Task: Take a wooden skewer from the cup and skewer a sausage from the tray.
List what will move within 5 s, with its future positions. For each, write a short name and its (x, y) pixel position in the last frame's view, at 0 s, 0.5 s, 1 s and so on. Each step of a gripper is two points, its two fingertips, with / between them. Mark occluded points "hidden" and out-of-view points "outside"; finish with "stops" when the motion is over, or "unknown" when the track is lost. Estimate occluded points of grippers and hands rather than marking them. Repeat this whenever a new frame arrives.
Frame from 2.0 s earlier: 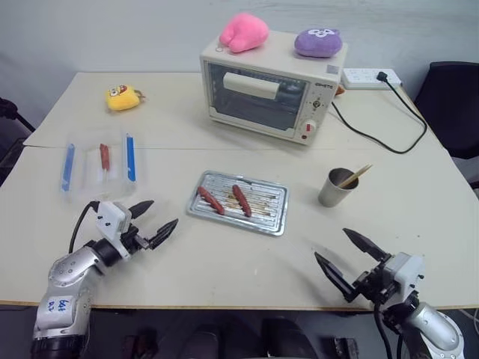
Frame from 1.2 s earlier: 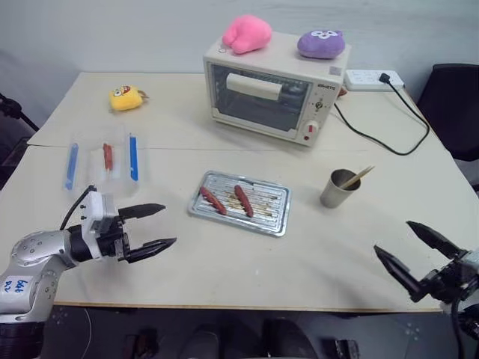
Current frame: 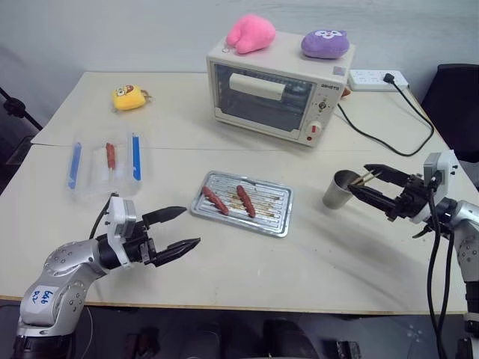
wooden skewer: (356, 185) (355, 187) (354, 186) (353, 184) (354, 184) (355, 184) (355, 186) (352, 189) (352, 190) (343, 191) (375, 162)
wooden skewer: (352, 183) (354, 187) (353, 186) (352, 184) (352, 184) (354, 184) (353, 185) (350, 185) (352, 185) (333, 188) (326, 185)
metal cup: (342, 189) (342, 189) (342, 189) (342, 189) (342, 189) (342, 189) (342, 189) (341, 188) (342, 189) (330, 198) (332, 197)
left gripper: (187, 209)/(201, 239) (188, 206)/(201, 237) (188, 207)/(201, 238) (187, 209)/(200, 239) (186, 207)/(200, 237) (186, 207)/(201, 236) (188, 205)/(202, 236) (207, 206)/(218, 242) (211, 207)/(221, 243) (215, 205)/(226, 241) (222, 201)/(231, 238)
right gripper: (364, 166)/(347, 186) (375, 166)/(356, 188) (371, 171)/(353, 194) (364, 174)/(349, 198) (380, 159)/(359, 181) (373, 162)/(353, 185) (365, 163)/(348, 188) (359, 172)/(344, 197) (355, 180)/(346, 196) (358, 177)/(358, 181) (401, 140)/(400, 144)

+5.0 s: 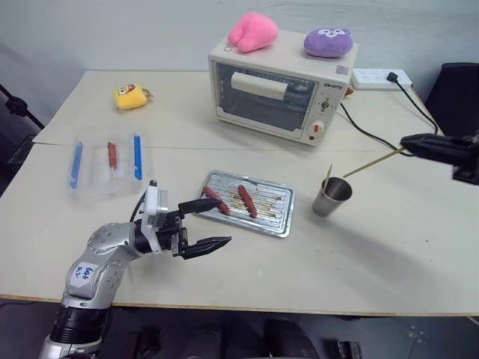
wooden skewer: (375, 162) (303, 154) (281, 168) (280, 170) (231, 177) (160, 200) (158, 192) (162, 188) (163, 188) (163, 188) (182, 202)
wooden skewer: (326, 185) (338, 186) (335, 185) (337, 185) (335, 185) (332, 185) (336, 187) (326, 183) (321, 183) stops
metal cup: (332, 197) (334, 196) (332, 194) (333, 194) (332, 194) (329, 194) (333, 196) (323, 192) stops
red sausage: (248, 201) (249, 200) (248, 200) (249, 200) (247, 200) (245, 200) (248, 200) (239, 200) (237, 199) (236, 198) (245, 206)
left gripper: (222, 201)/(231, 238) (255, 167)/(264, 205) (269, 160)/(278, 187) (273, 171)/(275, 176) (222, 179)/(224, 184) (153, 203)/(155, 206) (152, 195)/(154, 198) (156, 192)/(158, 195) (157, 192)/(159, 195) (158, 192)/(159, 195) (172, 204)/(173, 208)
right gripper: (401, 140)/(400, 144) (339, 126)/(338, 130) (317, 144)/(316, 149) (315, 146)/(314, 150) (358, 162)/(354, 178) (364, 214)/(349, 245) (262, 188)/(245, 215) (242, 187)/(228, 203) (239, 194)/(229, 202) (238, 194)/(231, 201) (245, 202)/(240, 210)

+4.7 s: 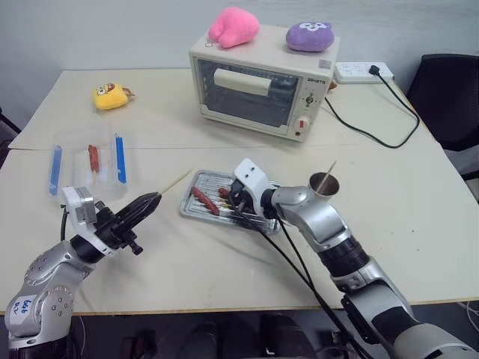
wooden skewer: (166, 188) (192, 211) (218, 234) (219, 231) (219, 230) stops
red sausage: (234, 197) (251, 211) (269, 225) stops
left gripper: (160, 193)/(162, 196) (179, 212)/(180, 217) (198, 231)/(199, 237) (201, 229)/(201, 234) (201, 228)/(201, 233) stops
right gripper: (237, 194)/(230, 200) (251, 207)/(247, 216) (265, 221)/(264, 231) (264, 221)/(264, 231) (264, 221)/(263, 231) (263, 221)/(262, 232) (265, 222)/(264, 233) (266, 224)/(266, 235) (261, 222)/(260, 234) (264, 221)/(262, 232) (264, 221)/(263, 232)

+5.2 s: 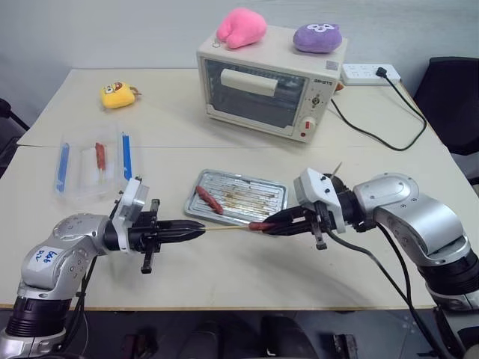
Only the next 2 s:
wooden skewer: (224, 228) (232, 225) (189, 202) (147, 180) (101, 147)
red sausage: (267, 226) (255, 224) (209, 193) (164, 162) (113, 129)
left gripper: (205, 226)/(205, 232) (213, 222)/(213, 228) (174, 206)/(176, 210) (135, 189)/(138, 192) (95, 164)/(99, 165)
right gripper: (263, 221)/(262, 232) (251, 219)/(251, 230) (266, 201)/(261, 226) (280, 183)/(271, 223) (296, 166)/(278, 209)

